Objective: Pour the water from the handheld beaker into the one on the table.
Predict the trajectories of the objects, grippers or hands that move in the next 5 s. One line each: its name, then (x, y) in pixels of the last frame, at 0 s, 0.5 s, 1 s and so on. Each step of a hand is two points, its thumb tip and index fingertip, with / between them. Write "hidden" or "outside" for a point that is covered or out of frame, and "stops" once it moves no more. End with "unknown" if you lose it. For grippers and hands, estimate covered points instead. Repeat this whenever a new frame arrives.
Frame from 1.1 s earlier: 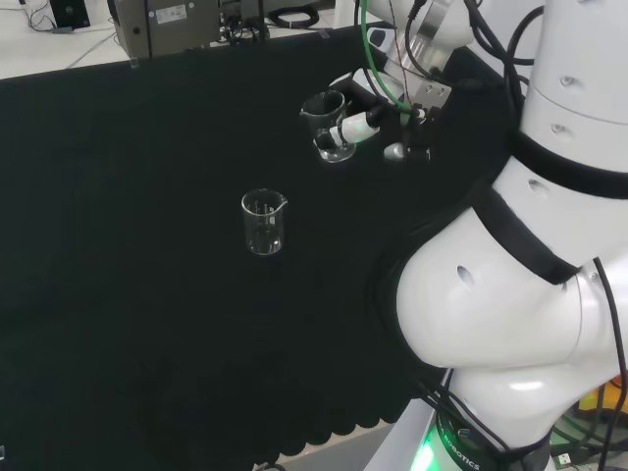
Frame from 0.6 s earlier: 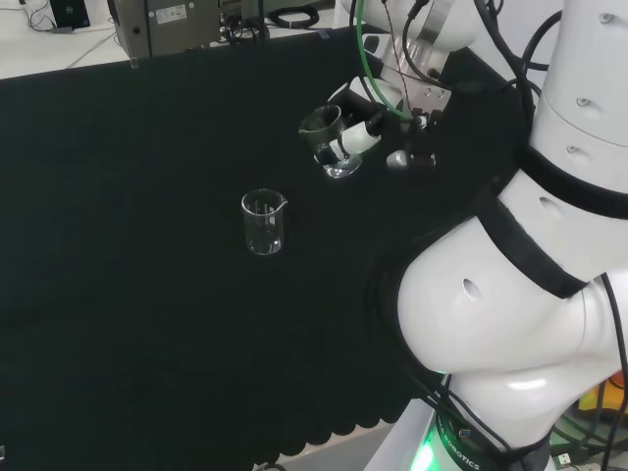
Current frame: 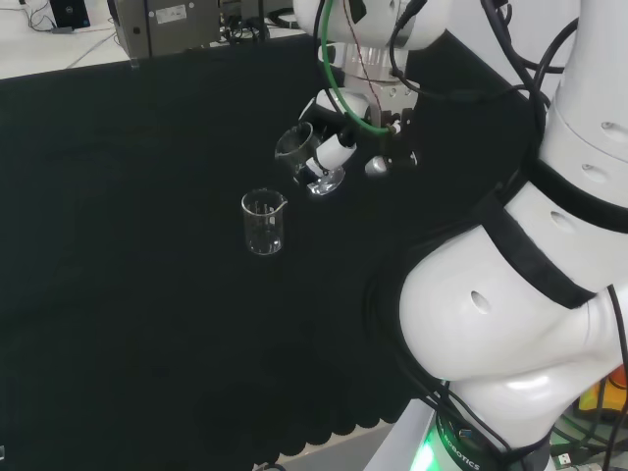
clear glass beaker: (310, 160) (302, 164) (287, 172) (311, 173) (312, 176) (308, 177) (305, 177) (303, 177) (300, 177) stops
white and black robot hand: (300, 178)/(304, 136) (293, 183)/(293, 140) (280, 192)/(276, 148) (304, 192)/(299, 149) (304, 196)/(299, 153) (301, 199)/(294, 156) (299, 200)/(290, 157) (299, 200)/(287, 157) (297, 199)/(285, 158) stops

